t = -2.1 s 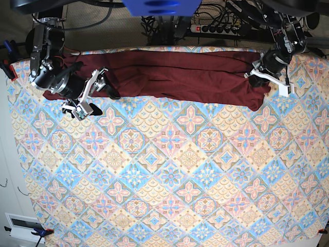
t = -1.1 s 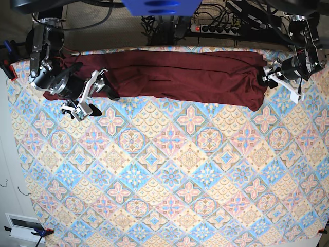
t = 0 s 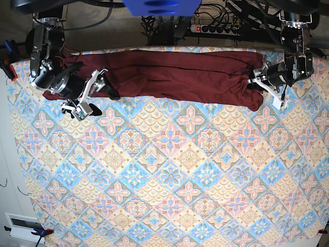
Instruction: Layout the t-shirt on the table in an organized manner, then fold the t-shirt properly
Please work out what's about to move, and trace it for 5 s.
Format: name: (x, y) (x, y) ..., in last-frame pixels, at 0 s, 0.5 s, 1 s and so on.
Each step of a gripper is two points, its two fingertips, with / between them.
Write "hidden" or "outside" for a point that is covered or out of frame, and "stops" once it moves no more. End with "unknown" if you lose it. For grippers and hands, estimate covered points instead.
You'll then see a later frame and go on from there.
maroon t-shirt: (162, 76) (165, 77) (183, 79) (182, 78) (174, 78) stops
robot's left gripper: (242, 74)/(234, 76) (253, 80)/(252, 80) (290, 93)/(289, 94) (260, 82)/(259, 82) (234, 80)/(233, 81) (216, 81)/(214, 81) (218, 84)/(204, 84) (224, 84)/(211, 84) (176, 82)/(165, 80) (220, 83)/(210, 83) (226, 86)/(216, 86)
robot's right gripper: (116, 93)/(101, 106) (115, 92)/(100, 106) (116, 92)/(101, 106) (112, 94)/(97, 107) (112, 94)/(97, 108) (112, 93)/(97, 107) (112, 93)/(97, 107) (108, 95)/(93, 108) (108, 95)/(93, 108) (107, 81)/(92, 94) (94, 65)/(79, 75)

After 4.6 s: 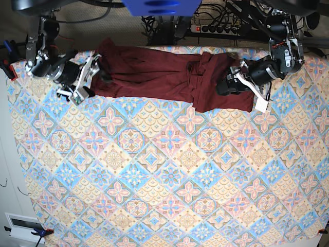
maroon t-shirt: (173, 77) (173, 77) (173, 77) (174, 77) (174, 77) (174, 77) (175, 77) (176, 77) (176, 78) (175, 79) (163, 85)
robot's left gripper: (226, 86)/(216, 85) (226, 86)/(216, 86) (226, 86)/(216, 86) (226, 86)/(216, 86) (226, 86)/(216, 86) (226, 86)/(216, 86) (226, 86)/(216, 86) (226, 86)/(216, 86) (226, 87)/(216, 86) (225, 90)/(215, 89) (222, 93)/(212, 93)
robot's right gripper: (108, 75)/(93, 88) (93, 63)/(79, 72) (95, 56)/(81, 63) (116, 56)/(104, 62) (120, 57)/(108, 62) (109, 56)/(97, 61) (127, 63)/(116, 67) (134, 60)/(123, 65) (135, 56)/(131, 58) (127, 67)/(126, 67) (106, 90)/(105, 91)

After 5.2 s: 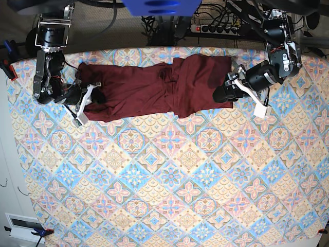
maroon t-shirt: (157, 88) (170, 90) (179, 89) (186, 87) (191, 86) (193, 86) (195, 86) (196, 86) (196, 85) stops
robot's left gripper: (223, 93)/(213, 93) (239, 90)/(229, 91) (240, 87)/(230, 88) (245, 86)/(236, 88) (245, 86)/(236, 87) (245, 86)/(235, 87) (243, 84)/(233, 85) (240, 84)/(230, 85) (240, 85)/(230, 86) (224, 85)/(215, 83) (216, 74)/(204, 72)
robot's right gripper: (101, 94)/(100, 95) (125, 99)/(124, 100) (150, 96)/(150, 98) (182, 96)/(181, 97) (187, 92)/(186, 94) (215, 90)/(212, 100) (181, 95)/(176, 104) (174, 104)/(171, 109) (203, 71)/(202, 76) (185, 98)/(183, 103) (177, 99)/(175, 104)

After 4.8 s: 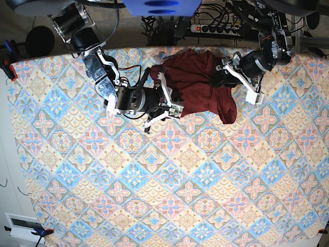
maroon t-shirt: (197, 83) (199, 82) (202, 81) (203, 80) (203, 79) (203, 80) (202, 82) (200, 89) (195, 111) (191, 114) (191, 114)
robot's left gripper: (222, 79)/(211, 78) (213, 65)/(212, 65) (237, 56)/(236, 56) (233, 51)/(232, 51) (242, 48)/(231, 48) (223, 57)/(216, 57) (184, 55)/(184, 55) (185, 67)/(185, 66) (195, 94)/(195, 94) (220, 86)/(220, 86) (194, 114)/(193, 114)
robot's right gripper: (176, 99)/(174, 104) (176, 99)/(174, 104) (177, 99)/(175, 104) (177, 99)/(175, 104) (177, 99)/(175, 104) (171, 98)/(169, 103) (179, 108)/(178, 112) (156, 109)/(155, 112) (146, 102)/(145, 105) (128, 112)/(126, 115) (140, 110)/(138, 113)

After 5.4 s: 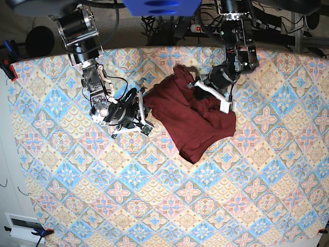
maroon t-shirt: (191, 114) (191, 113) (191, 113) (191, 113) (195, 110) (202, 107) (203, 107) (196, 108) (184, 111) (179, 112) (179, 113)
robot's left gripper: (195, 95)/(195, 95) (208, 79)/(208, 79) (204, 96)/(202, 96) (206, 96)/(195, 103) (211, 89)/(210, 89) (218, 89)/(217, 89) (239, 92)/(236, 94) (230, 110)/(228, 113) (188, 127)/(185, 129) (225, 119)/(223, 122) (235, 108)/(233, 110)
robot's right gripper: (140, 110)/(138, 113) (140, 110)/(138, 113) (136, 117)/(134, 119) (137, 117)/(135, 120) (137, 117)/(135, 120) (140, 114)/(138, 117) (160, 105)/(158, 108) (165, 98)/(163, 101) (151, 99)/(149, 102) (187, 86)/(185, 90) (207, 87)/(207, 89)

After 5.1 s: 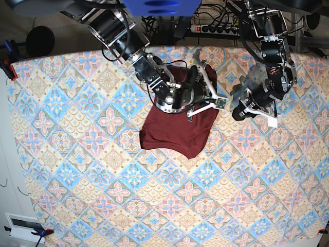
maroon t-shirt: (179, 113) (176, 116) (156, 127) (145, 131) (144, 131) (142, 131) (127, 133) (116, 134) stops
robot's left gripper: (234, 111)/(232, 113) (230, 109)/(228, 111) (230, 109)/(227, 111) (228, 110)/(225, 112) (229, 110)/(226, 112) (229, 109)/(227, 111) (229, 108)/(227, 110) (229, 108)/(226, 110) (228, 103)/(225, 105) (237, 81)/(237, 81) (260, 38)/(259, 38)
robot's right gripper: (208, 86)/(208, 87) (190, 86)/(189, 87) (154, 99)/(153, 100) (170, 95)/(169, 96) (173, 124)/(172, 126) (169, 129)/(168, 131) (136, 144)/(135, 144) (131, 161)/(130, 162) (116, 139)/(115, 140) (78, 92)/(77, 93) (73, 35)/(71, 36)

